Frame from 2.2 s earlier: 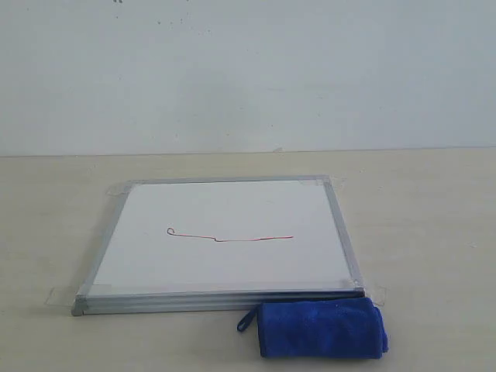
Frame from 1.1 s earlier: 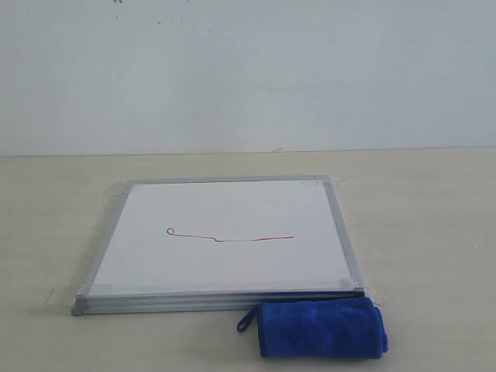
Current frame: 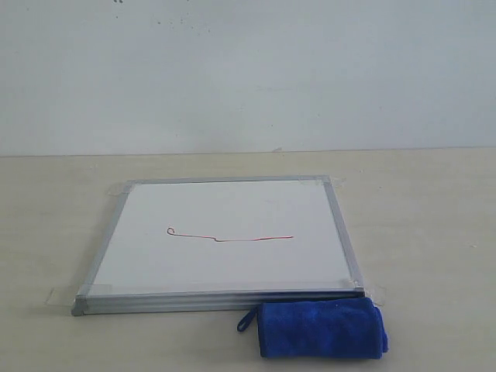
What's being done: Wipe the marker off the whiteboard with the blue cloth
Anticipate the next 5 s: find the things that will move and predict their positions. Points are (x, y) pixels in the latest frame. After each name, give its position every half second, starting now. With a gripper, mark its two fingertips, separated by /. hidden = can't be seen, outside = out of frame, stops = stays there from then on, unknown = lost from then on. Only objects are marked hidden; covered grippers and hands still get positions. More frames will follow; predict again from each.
rolled blue cloth: (322, 329) (322, 329) (322, 329) (322, 329) (322, 329) (322, 329) (322, 329) (322, 329) (322, 329) (322, 329) (317, 310)
robot's right gripper: outside (433, 175)/(433, 175) (420, 149)/(420, 149) outside outside (407, 286)/(413, 269) (338, 352)/(344, 302) (328, 361)/(324, 310) (327, 361)/(323, 300) (327, 358)/(323, 297) (322, 364)/(319, 306)

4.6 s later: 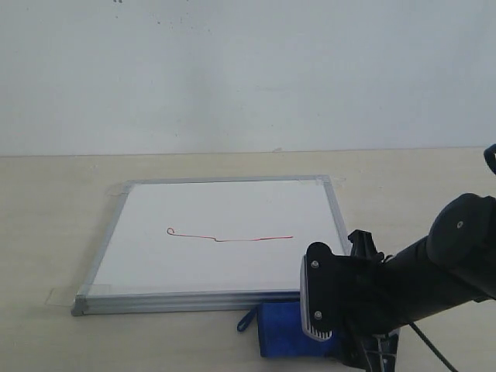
rolled blue cloth: (322, 329) (316, 305) (311, 282) (305, 258) (301, 218) (319, 186) (315, 211) (305, 215) (279, 228) (286, 230) (310, 223)
robot's right gripper: (327, 357)/(323, 297) (319, 361)/(317, 303) (314, 340)/(316, 319) (298, 263)/(310, 249) (278, 220)/(294, 214) (306, 191)/(323, 186) (304, 216)/(317, 210) (296, 216)/(308, 209) (268, 239)/(279, 232) (313, 226)/(325, 218) (271, 253)/(281, 243)

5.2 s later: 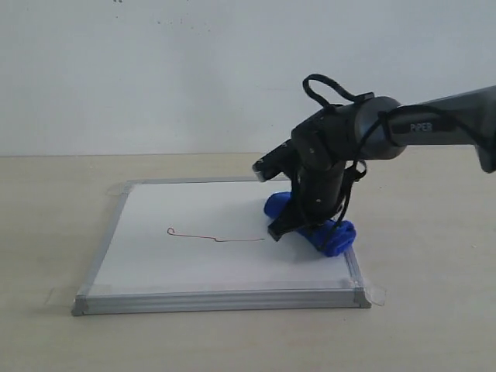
rolled blue cloth: (310, 223) (281, 235) (271, 238) (253, 246) (277, 234) (306, 228) (260, 248) (235, 256) (211, 254) (265, 224) (226, 240)
robot's right gripper: (303, 236)/(314, 227) (219, 276)/(230, 266) (271, 250)/(282, 241) (284, 241)/(295, 232) (253, 260)/(262, 249) (299, 248)/(308, 237) (283, 247)/(292, 235) (231, 271)/(239, 258) (209, 268)/(218, 258) (258, 242)/(266, 232) (228, 251)/(237, 241)

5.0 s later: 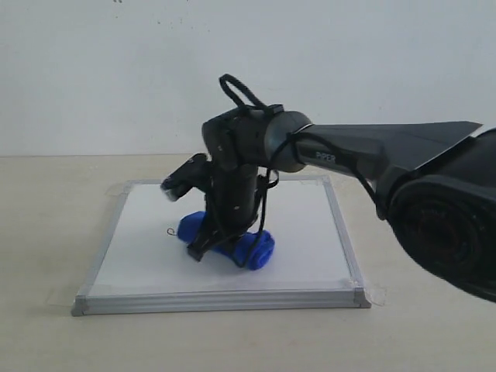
rolled blue cloth: (226, 240) (205, 243) (219, 229) (217, 224) (190, 233) (204, 221) (206, 215) (192, 218) (208, 208) (206, 207) (199, 206)
robot's right gripper: (228, 251)/(237, 241) (215, 250)/(224, 242) (238, 229)/(248, 220) (165, 260)/(175, 251) (219, 231)/(229, 224) (183, 238)/(193, 229) (162, 242)/(173, 233) (198, 221)/(209, 214) (167, 233)/(177, 223) (168, 231)/(178, 222) (187, 219)/(198, 212)

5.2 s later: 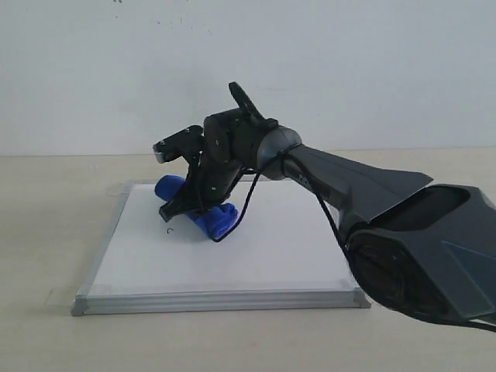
rolled blue cloth: (197, 206) (153, 218) (179, 208) (146, 221) (182, 202) (185, 202) (182, 214) (174, 233) (185, 236) (201, 236) (258, 219)
robot's right gripper: (188, 213)/(199, 206) (147, 226)/(159, 219) (177, 218)/(188, 210) (143, 231)/(154, 224) (174, 211)/(186, 206) (159, 222)/(171, 217) (131, 238)/(142, 229) (185, 235)/(195, 225) (158, 230)/(171, 221) (191, 245)/(203, 235) (236, 237)/(249, 227)

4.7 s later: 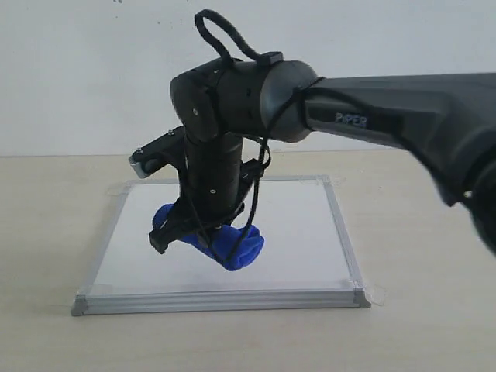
rolled blue cloth: (208, 236) (291, 208) (378, 198) (380, 225) (375, 231) (367, 229) (365, 234) stops
robot's right gripper: (198, 242)/(211, 232) (277, 217)/(291, 209) (375, 199)/(392, 195) (367, 232)/(383, 230) (362, 236)/(377, 235) (353, 233)/(369, 232) (340, 233)/(380, 229) (342, 202)/(379, 199) (357, 228)/(357, 228) (343, 190)/(343, 190) (376, 234)/(376, 234)

